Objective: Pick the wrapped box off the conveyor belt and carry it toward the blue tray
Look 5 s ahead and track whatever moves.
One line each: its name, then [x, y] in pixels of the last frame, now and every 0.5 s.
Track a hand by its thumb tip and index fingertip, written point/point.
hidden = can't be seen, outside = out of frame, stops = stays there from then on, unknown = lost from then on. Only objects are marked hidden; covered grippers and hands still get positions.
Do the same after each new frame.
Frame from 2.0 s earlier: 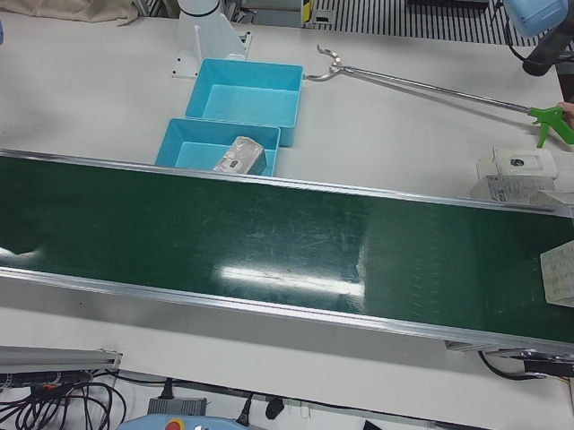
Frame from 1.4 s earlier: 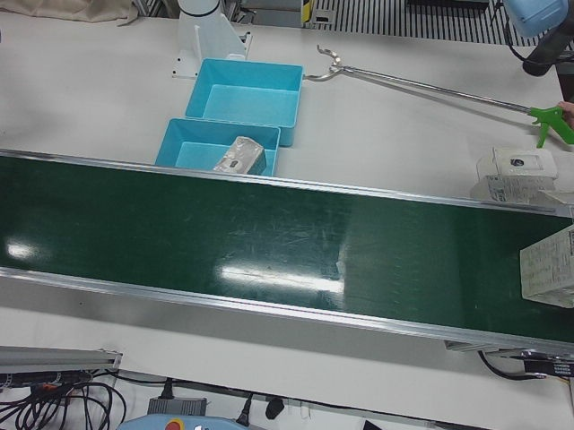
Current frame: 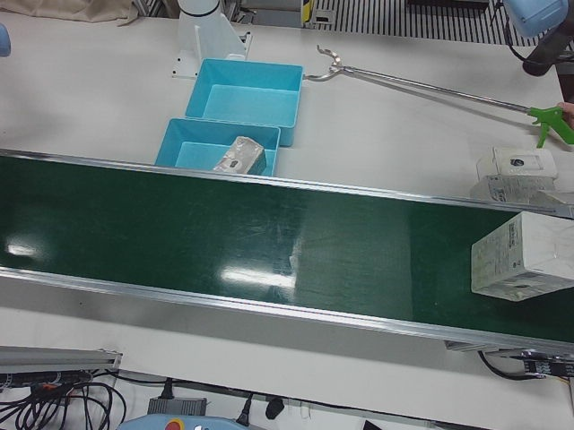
plastic-wrapped white box: [524, 256] [505, 254] [487, 251] [468, 249] [448, 247] [429, 245] [410, 243] [392, 241] [372, 238] [353, 236] [333, 234]
white printed box: [518, 177] [518, 177] [518, 177] [518, 177] [518, 177] [520, 179] [525, 181] [532, 184] [546, 191] [560, 198] [569, 202]
human hand on the right: outside outside outside outside outside outside outside [549, 172]/[521, 176] [556, 178]/[540, 185] [563, 185]/[560, 193] [568, 189]/[572, 198]

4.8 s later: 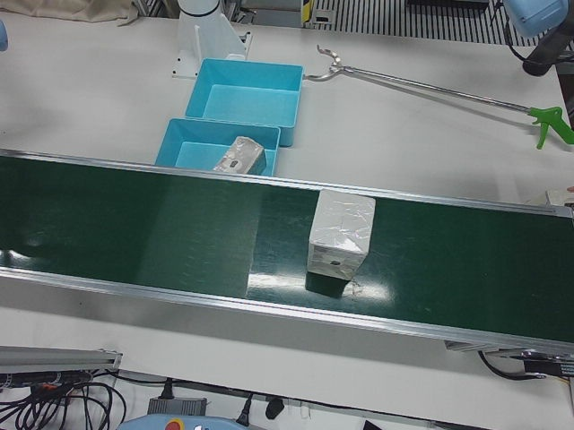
plastic-wrapped white box: [341, 235] [320, 232] [300, 229] [280, 227] [260, 225] [243, 223] [225, 221] [208, 219] [190, 217] [173, 215] [155, 213]
human hand on the left: outside outside [511, 185]/[508, 180] [528, 193]/[518, 190] [540, 198]/[526, 199] [538, 196]/[523, 198] stops
human hand on the right: [568, 189]/[572, 198] outside outside outside [565, 182]/[541, 175] stops

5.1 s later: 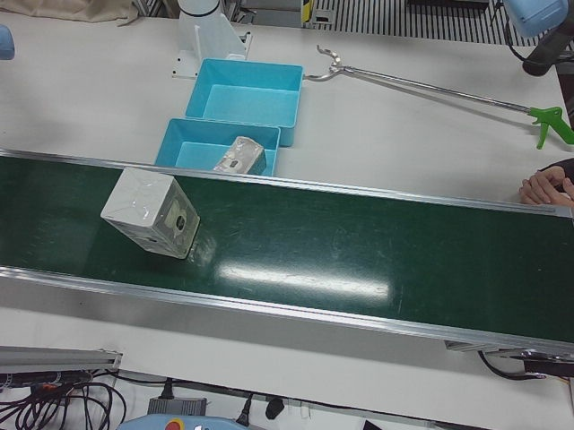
plastic-wrapped white box: [152, 212] [134, 210] [117, 209] [101, 206] [85, 204] [68, 203] [52, 201] [38, 199] [23, 197] [13, 196] [5, 194]

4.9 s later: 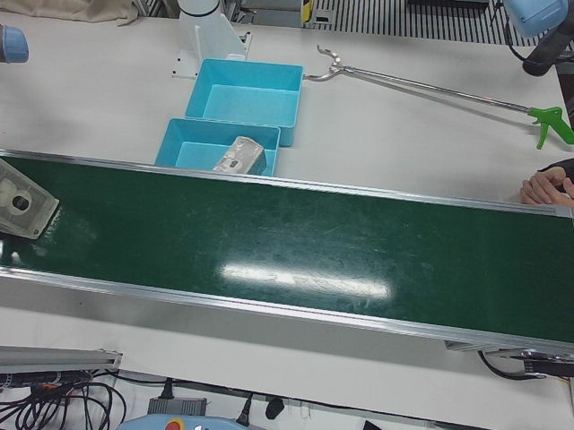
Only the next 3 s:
plastic-wrapped white box: [5, 194] [4, 191] [2, 187] [5, 157] [23, 118] [91, 109] [159, 101]

